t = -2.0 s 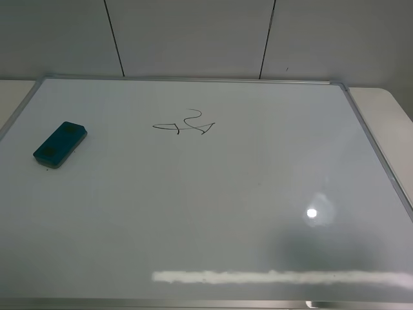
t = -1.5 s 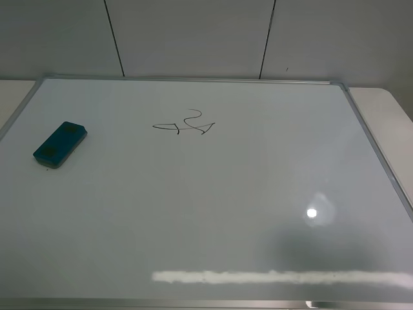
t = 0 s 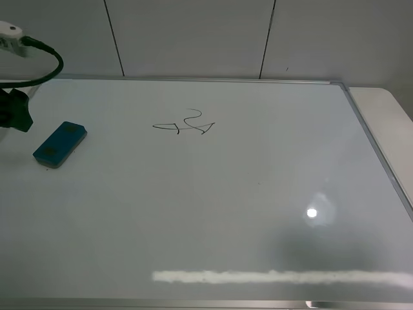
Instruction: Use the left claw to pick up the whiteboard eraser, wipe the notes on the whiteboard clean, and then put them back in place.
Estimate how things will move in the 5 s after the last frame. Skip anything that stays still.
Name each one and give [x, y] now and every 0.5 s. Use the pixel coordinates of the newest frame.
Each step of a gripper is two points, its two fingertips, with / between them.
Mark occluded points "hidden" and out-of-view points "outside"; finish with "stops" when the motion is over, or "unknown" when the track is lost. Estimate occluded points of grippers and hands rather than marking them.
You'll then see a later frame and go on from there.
teal whiteboard eraser: [60, 145] [60, 145] [60, 145] [60, 145] [60, 145] [60, 145] [60, 145] [60, 145] [54, 143] [54, 144] [77, 138]
black robot gripper: [30, 128]/[0, 125] [31, 122]/[0, 119] [38, 121]/[0, 117] [52, 127]/[10, 122] [67, 136]/[28, 130] [72, 140]/[32, 132] [73, 145]/[30, 134] [73, 150]/[32, 138] [64, 147]/[45, 139] [65, 148]/[45, 140] [86, 143]/[68, 133]

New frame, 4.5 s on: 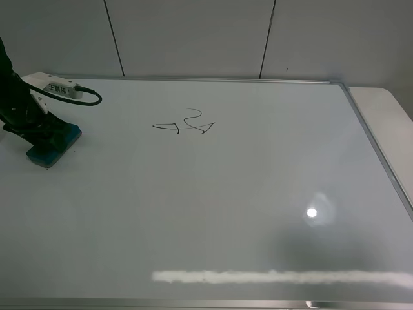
teal whiteboard eraser: [54, 145] [76, 138] [121, 129] [172, 131] [190, 139] [192, 136] [170, 125] [154, 117] [178, 125] [202, 134] [210, 132]
black robot gripper: [64, 149]/[44, 140] [85, 144]/[67, 133] [128, 135]/[113, 123] [177, 137]/[166, 124] [193, 145]/[185, 132] [195, 143]/[187, 129] [174, 131]/[165, 119] [158, 123]/[148, 111] [181, 132]/[173, 119] [205, 140]/[197, 127] [213, 138]/[205, 125]

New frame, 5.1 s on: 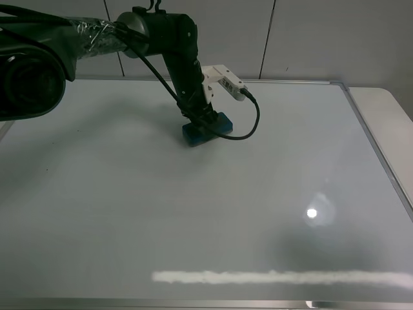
teal whiteboard eraser: [207, 129] [170, 109] [163, 107] [166, 113] [186, 122] [167, 96] [105, 79] [70, 98] [62, 125] [55, 153] [55, 158]
black robot gripper: [210, 136]/[203, 122] [174, 115]/[164, 103] [167, 113]/[157, 101] [171, 119]/[160, 107] [191, 129]/[181, 115] [174, 104]/[159, 90] [114, 87]/[95, 74] [81, 104]/[59, 93] [75, 131]/[51, 121] [68, 157]/[43, 149] [68, 163]/[42, 155]

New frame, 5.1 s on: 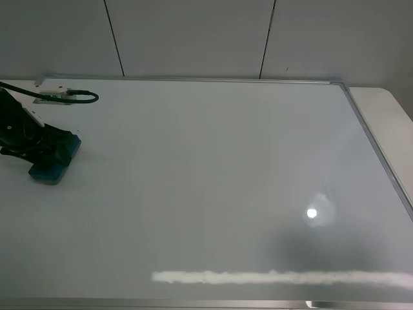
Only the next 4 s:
black robot gripper: [68, 163]/[43, 155] [78, 164]/[31, 160] [73, 147]/[23, 143] outside outside outside outside outside outside

